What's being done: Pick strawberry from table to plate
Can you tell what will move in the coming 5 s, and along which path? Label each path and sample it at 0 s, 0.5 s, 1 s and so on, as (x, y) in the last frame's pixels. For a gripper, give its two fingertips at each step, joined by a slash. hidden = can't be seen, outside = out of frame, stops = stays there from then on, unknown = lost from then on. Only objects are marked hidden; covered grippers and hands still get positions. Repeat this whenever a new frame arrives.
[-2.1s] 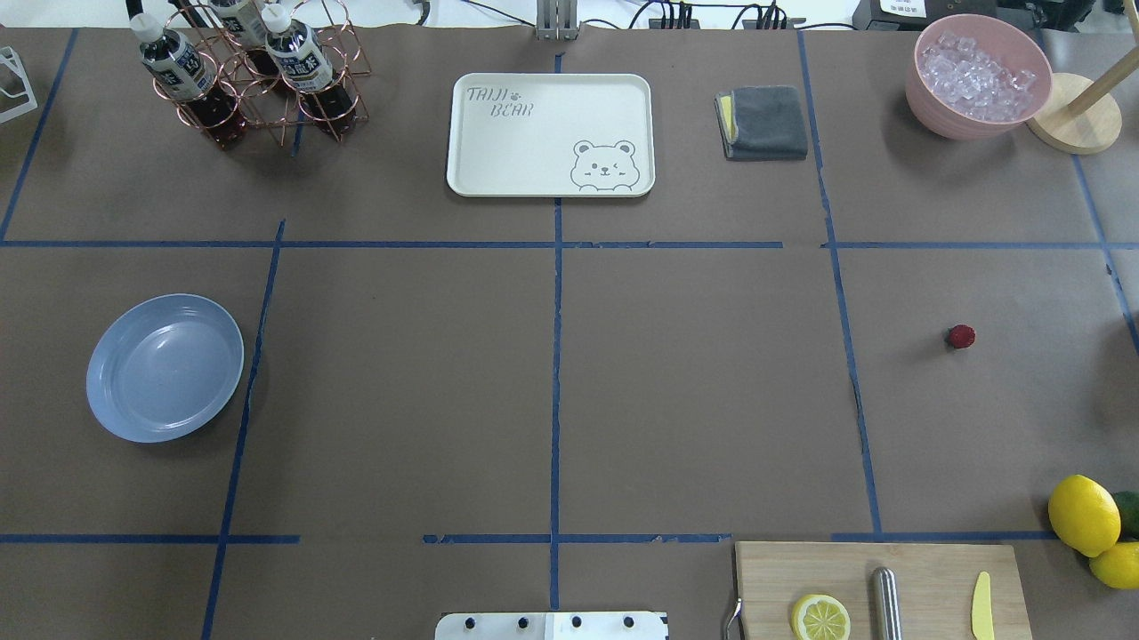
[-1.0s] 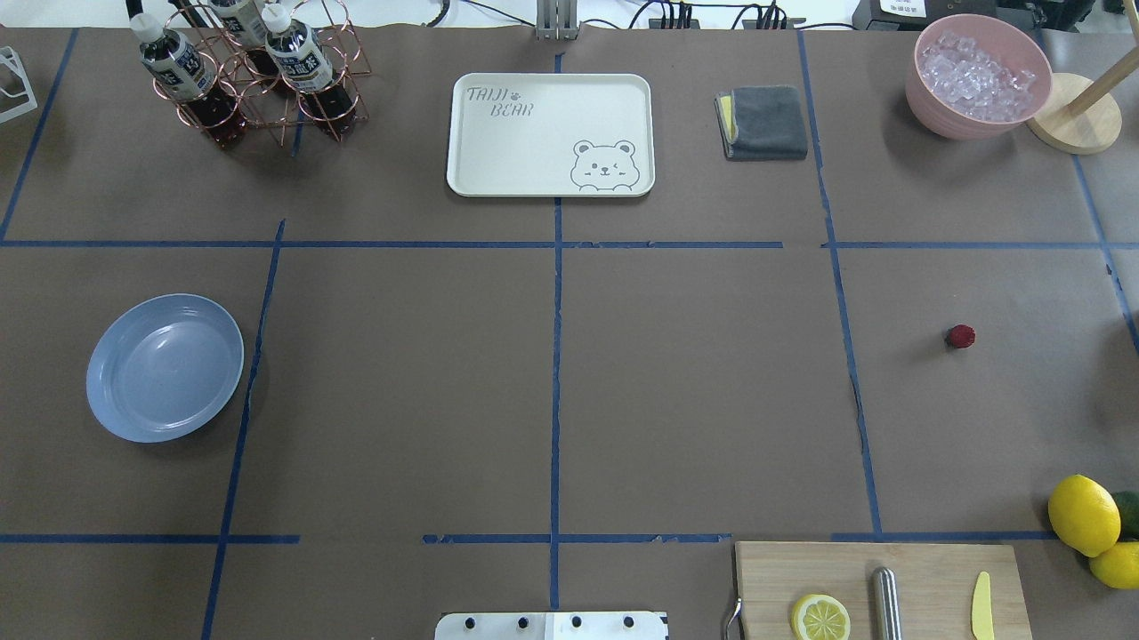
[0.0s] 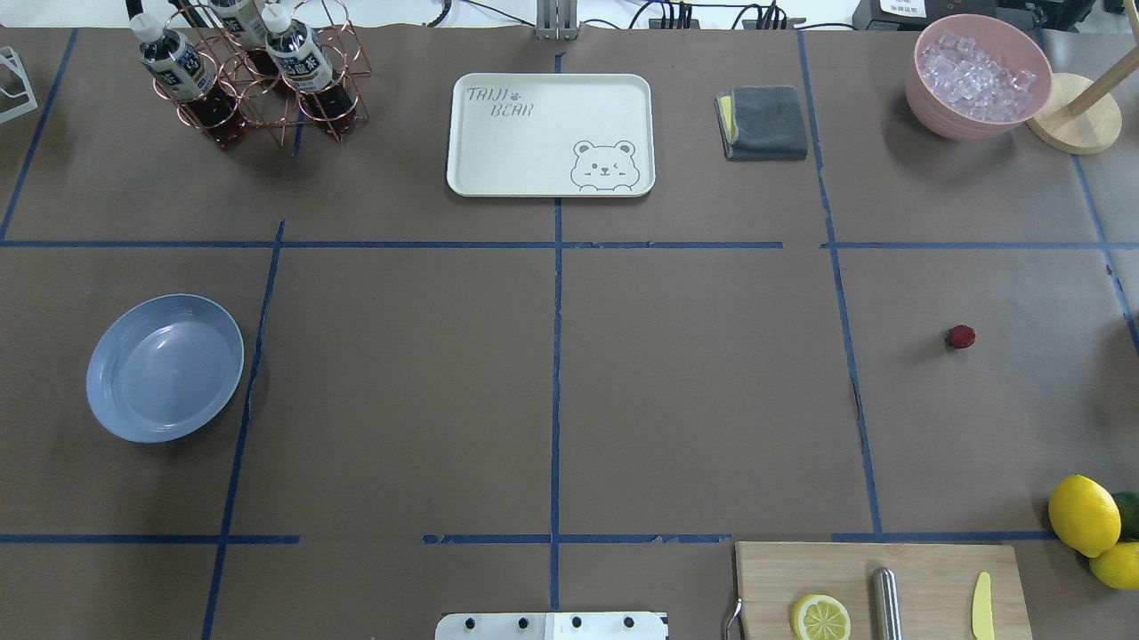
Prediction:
blue plate: (165, 368) (165, 368) (165, 368) (165, 371) (164, 376) (208, 346) (321, 314) (401, 325) (473, 343) (545, 362) (560, 368)
robot's left gripper: outside (8, 344)/(55, 357) (62, 352)/(107, 363) (79, 357)/(120, 368) (103, 364)/(118, 368) (141, 343)/(144, 343) (301, 324)/(304, 324) (450, 362)/(453, 361) (479, 369)/(482, 368) (491, 374)/(494, 374) (489, 377)/(493, 377)

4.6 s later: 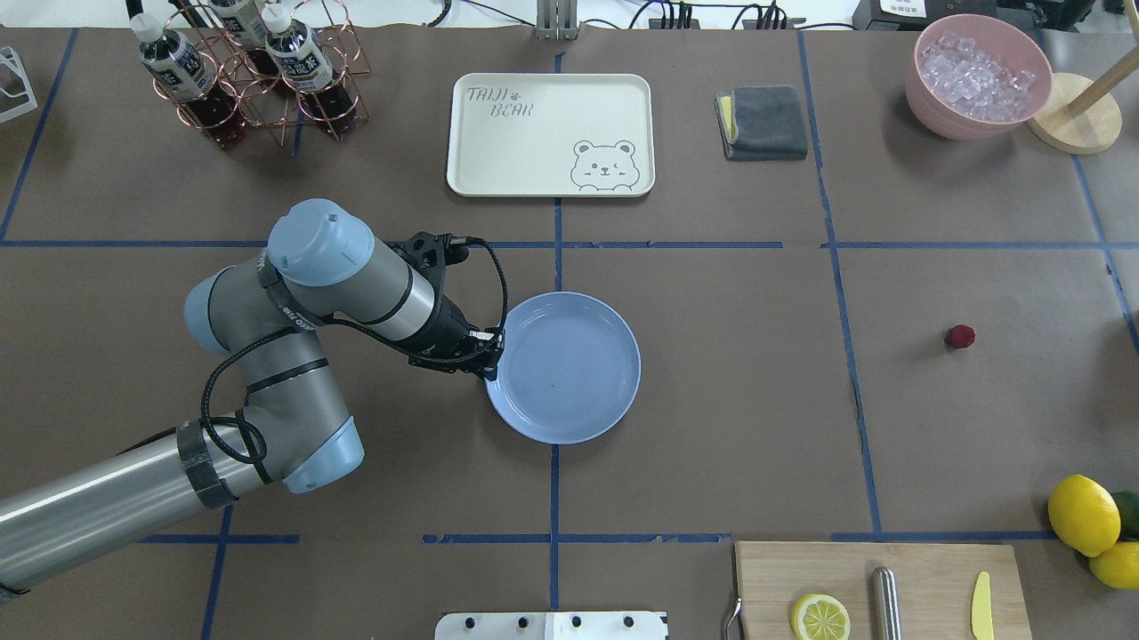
small red strawberry: (961, 336) (961, 336) (961, 336) (961, 336) hidden hidden hidden (954, 340) (952, 340) (952, 336) (920, 320)
robot's left gripper: (492, 375)/(495, 374) (487, 377)/(492, 377) (454, 361)/(497, 355) (397, 339)/(442, 331) (332, 330)/(376, 325) (307, 322)/(351, 317) (305, 322)/(348, 317) (305, 321)/(349, 316) (304, 320)/(349, 316) (305, 320)/(349, 316) (272, 308)/(317, 305)
robot's right gripper: outside outside outside (993, 362)/(1055, 351) (934, 352)/(996, 348) (936, 349)/(995, 347) (929, 344)/(979, 342) (935, 343)/(969, 341) (936, 340)/(970, 338) (942, 337)/(965, 337) (895, 313)/(916, 314)

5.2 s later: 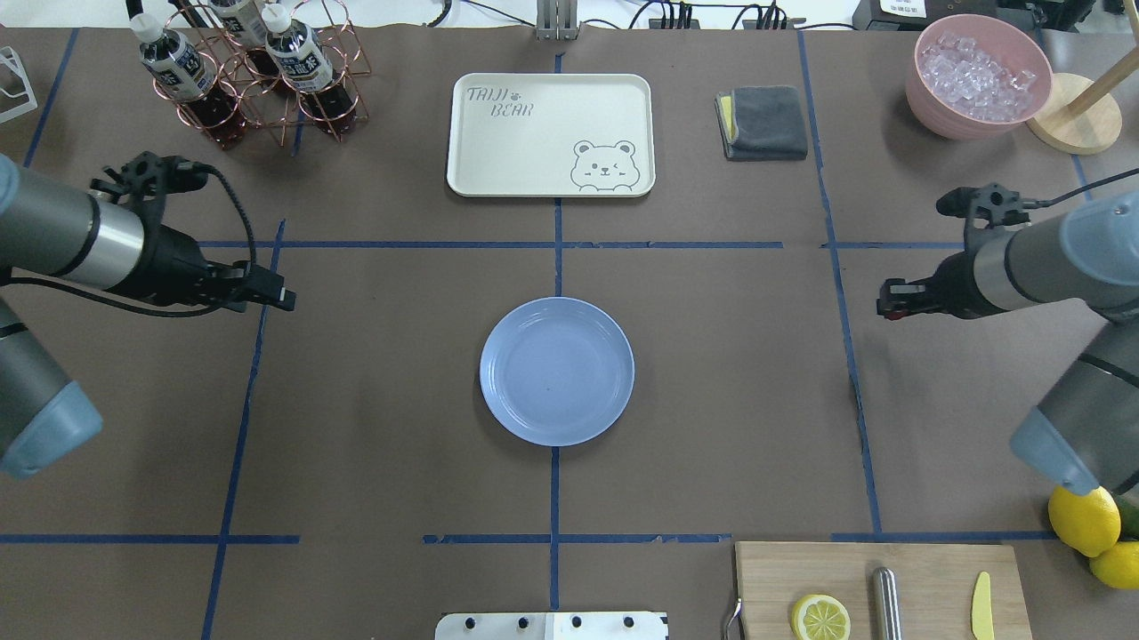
small red strawberry: (895, 309) (695, 344) (581, 368) hidden hidden hidden hidden hidden (562, 377) stops
robot's left gripper: (226, 304)/(270, 305) (89, 299)/(134, 312) (16, 293)/(61, 313) (9, 292)/(55, 312) (8, 291)/(55, 312) (8, 291)/(55, 312) (8, 291)/(55, 312) (8, 291)/(55, 312) (7, 291)/(54, 313) outside outside
robot's right gripper: (840, 306)/(861, 309) (666, 342)/(687, 348) (555, 369)/(577, 376) (544, 371)/(567, 377) (549, 372)/(571, 378) (549, 373)/(571, 378) (551, 376)/(573, 381) (540, 374)/(588, 385) (541, 364)/(611, 379) (754, 352)/(833, 355) (1040, 291)/(1117, 278)

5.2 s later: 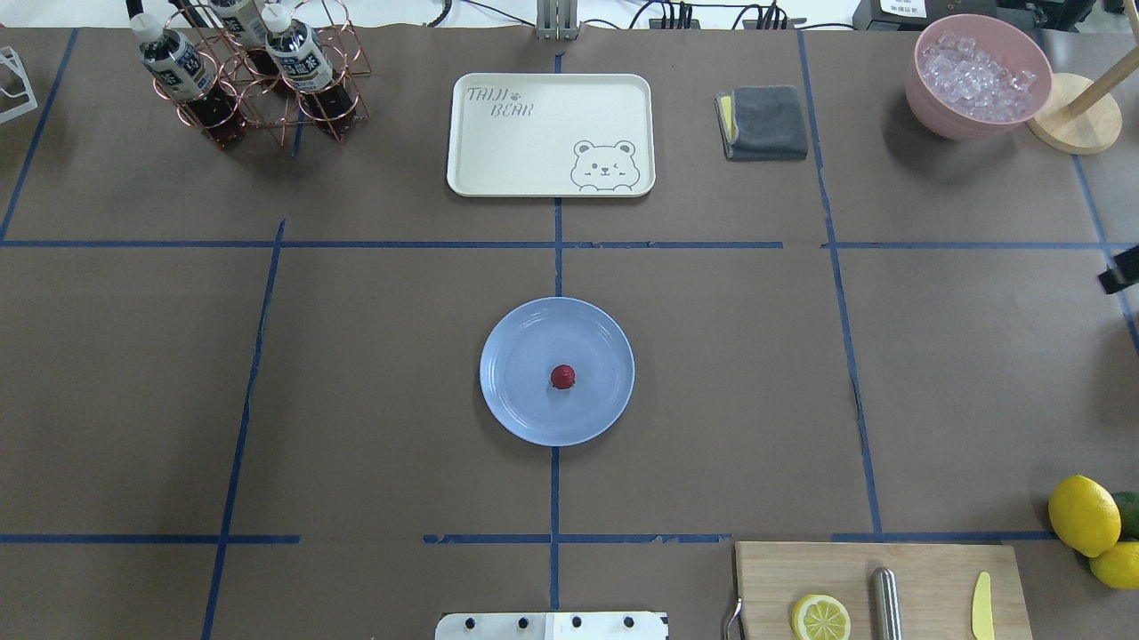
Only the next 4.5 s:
robot's right gripper: (1136, 290)/outside outside outside outside outside outside stops

